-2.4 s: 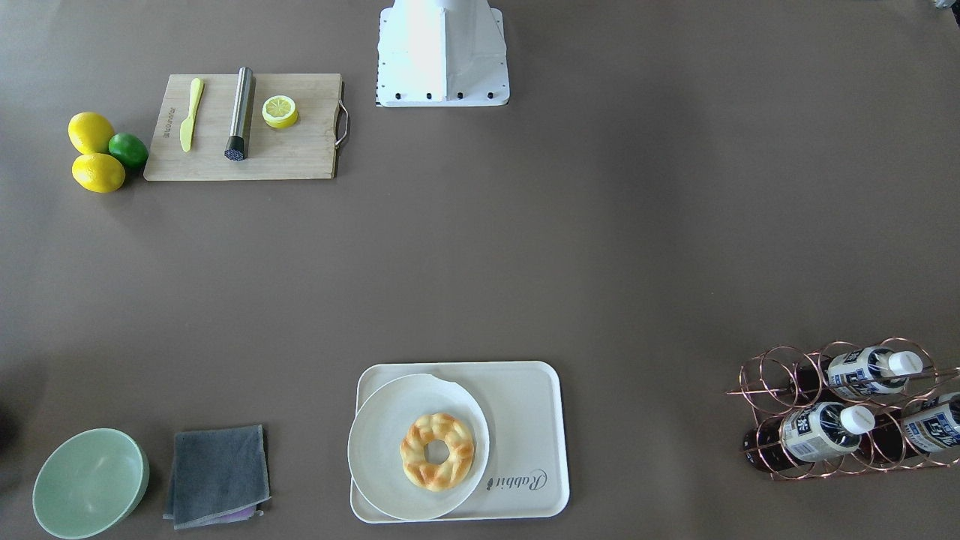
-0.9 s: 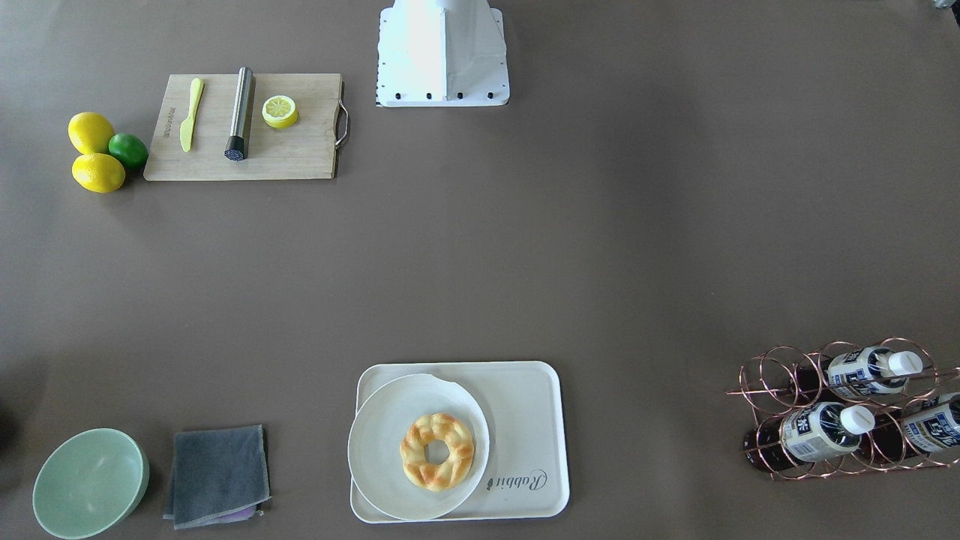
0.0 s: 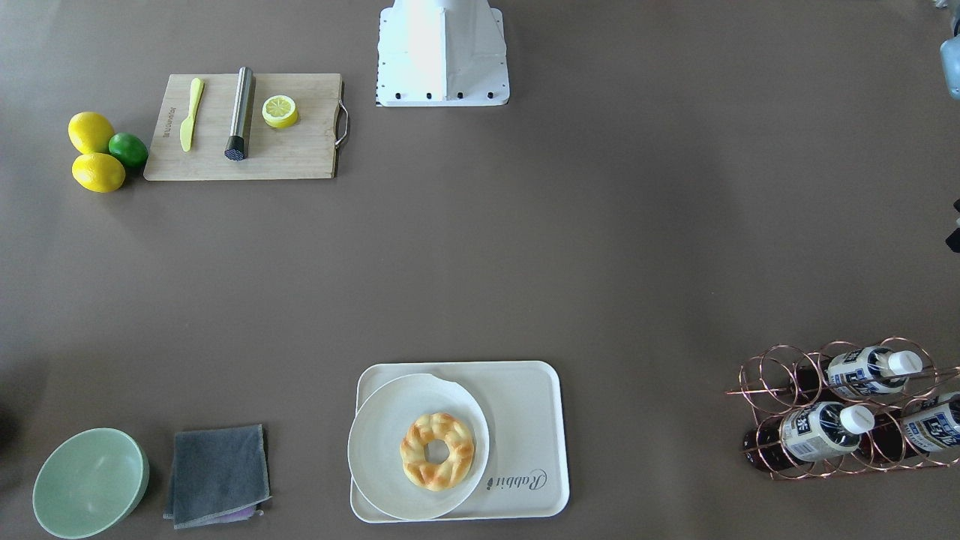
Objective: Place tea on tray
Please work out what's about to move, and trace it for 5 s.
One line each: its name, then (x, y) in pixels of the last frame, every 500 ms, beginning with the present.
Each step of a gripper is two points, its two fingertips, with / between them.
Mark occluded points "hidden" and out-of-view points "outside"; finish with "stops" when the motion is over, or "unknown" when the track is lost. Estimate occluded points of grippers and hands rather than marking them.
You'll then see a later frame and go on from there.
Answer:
dark tea bottle with white cap: (858, 374) (858, 374) (858, 374) (858, 374) (858, 374) (858, 374) (859, 373) (867, 368) (875, 329) (883, 290) (792, 266)
robot's left gripper: outside/(955, 247) outside/(909, 282) outside/(898, 311) (926, 350)/(865, 339) (939, 364)/(881, 354) (938, 375)/(888, 367) (922, 377)/(897, 373) (942, 376)/(916, 372) outside outside (896, 267)/(864, 264)

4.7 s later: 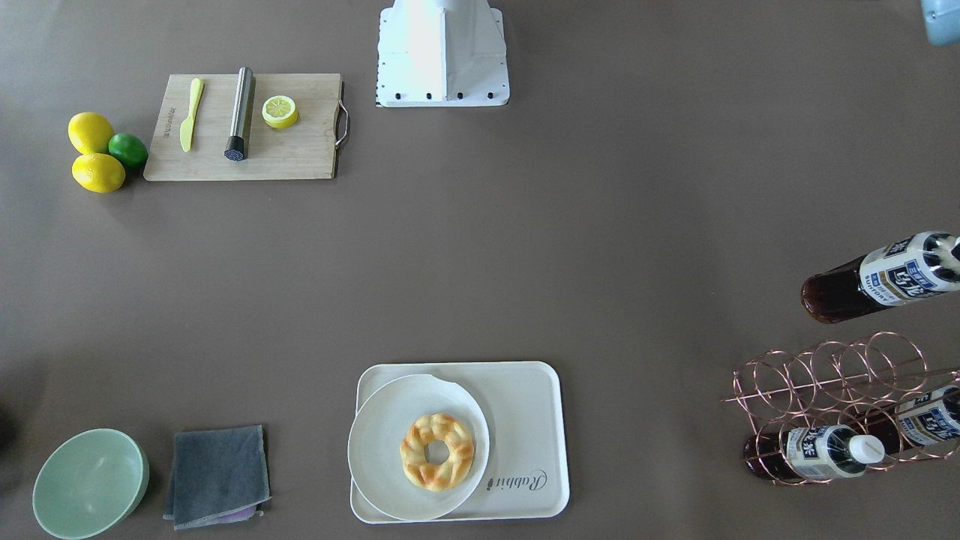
dark tea bottle with white cap: (885, 278) (746, 260) (606, 242) (539, 224) (483, 205) (465, 196) (461, 191) (458, 186) stops
robot's left gripper: outside/(958, 263) (837, 264)/(805, 261) (652, 227)/(624, 226) (522, 188)/(497, 188) (489, 181)/(466, 181) (478, 173)/(456, 173) (473, 168)/(451, 168) (472, 167)/(449, 166) (487, 158)/(434, 156) (526, 158)/(468, 154) (638, 193)/(577, 183)
robot's right gripper: outside outside outside outside outside outside outside outside outside (35, 240)/outside (188, 202)/(124, 207)

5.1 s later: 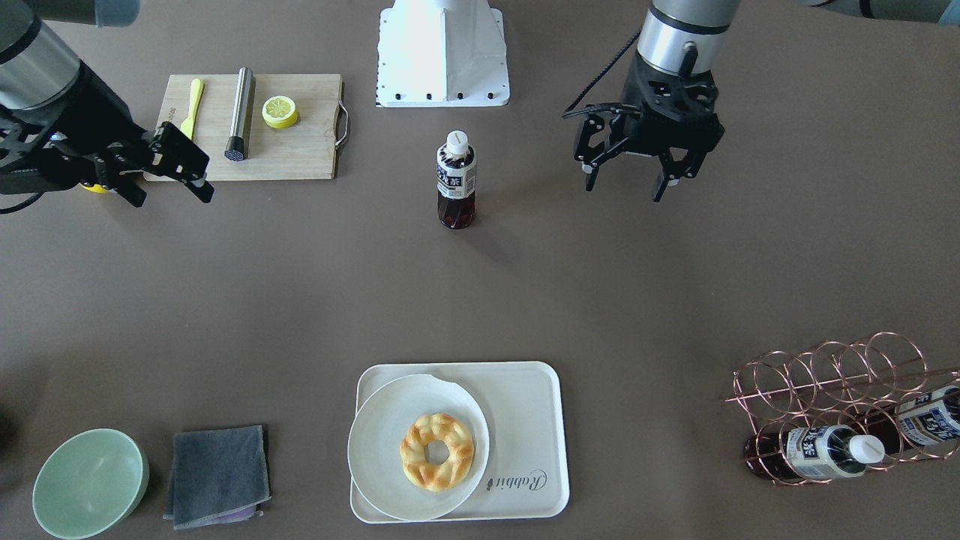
dark tea bottle with white cap: (458, 183) (458, 183) (458, 183) (458, 183) (458, 183) (462, 188) (468, 194) (489, 253) (511, 333) (516, 371) (520, 409)
robot's left gripper: (654, 197)/(593, 187) (760, 225)/(696, 210) (805, 247)/(742, 231) (806, 250)/(744, 233) (803, 248)/(741, 231) (803, 250)/(742, 233) (804, 252)/(743, 235) (817, 252)/(756, 236) (910, 245)/(846, 227) (941, 239)/(875, 221) (941, 237)/(875, 219)
robot's right gripper: (210, 198)/(147, 202) (365, 164)/(306, 167) (445, 123)/(387, 127) (476, 125)/(420, 126) (475, 136)/(432, 135) (474, 143)/(438, 142) (474, 147)/(452, 147) (502, 201)/(478, 199) (538, 315)/(511, 313) (546, 394)/(518, 390) (542, 398)/(515, 394)

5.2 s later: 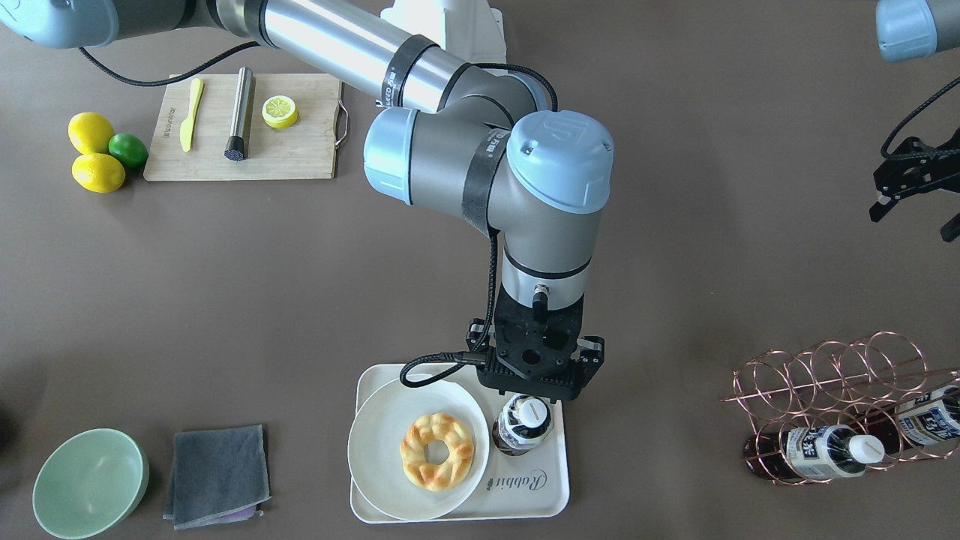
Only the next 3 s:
robot's left gripper: (943, 236)/(876, 217) (957, 230)/(889, 213) outside/(935, 193) outside/(949, 178) outside/(958, 173) outside outside
robot's right gripper: (548, 398)/(509, 392) (566, 366)/(489, 357) (433, 314)/(354, 314) (196, 272)/(116, 282) outside outside outside

